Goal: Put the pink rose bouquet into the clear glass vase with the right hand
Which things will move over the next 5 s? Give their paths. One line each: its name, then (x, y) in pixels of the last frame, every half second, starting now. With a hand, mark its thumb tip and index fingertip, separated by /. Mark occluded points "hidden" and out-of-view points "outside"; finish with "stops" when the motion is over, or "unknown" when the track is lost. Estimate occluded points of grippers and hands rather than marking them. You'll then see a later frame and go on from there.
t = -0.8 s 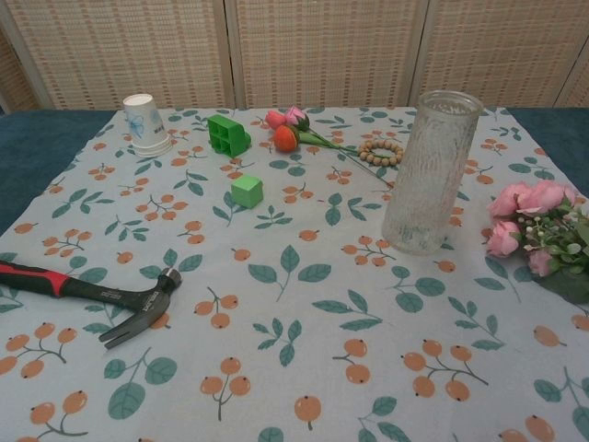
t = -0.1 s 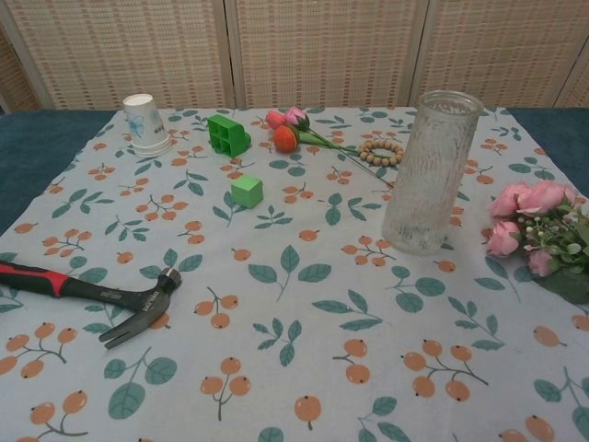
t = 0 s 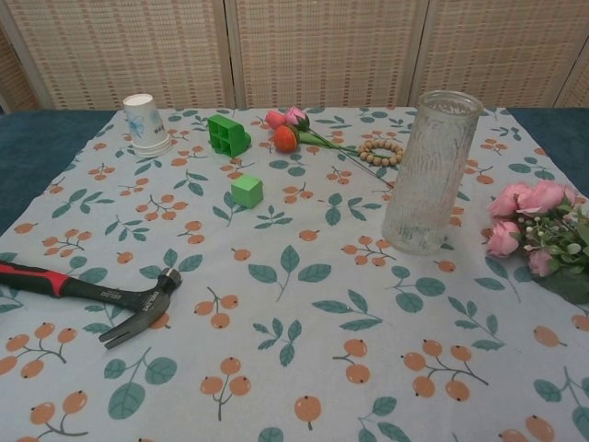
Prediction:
pink rose bouquet: (550, 238) (548, 237) (546, 238) (548, 238) (558, 195) (563, 79) (518, 13) (479, 15) (459, 13) (433, 10) (412, 10)

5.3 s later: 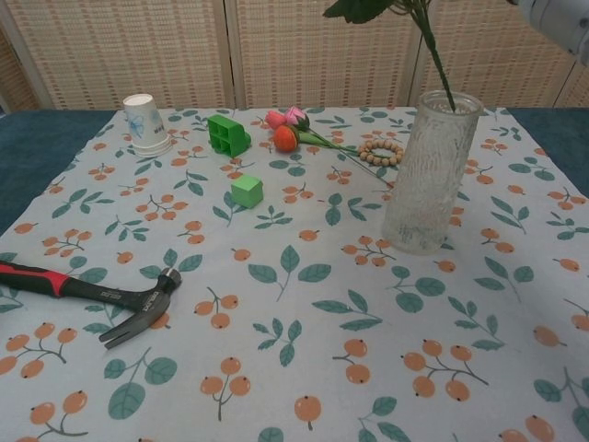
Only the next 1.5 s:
pink rose bouquet: (400, 7) (389, 21) (421, 40) (439, 57)
right robot hand: outside (399, 29)/(396, 15) (435, 64)/(431, 49) (452, 101)/(447, 84)

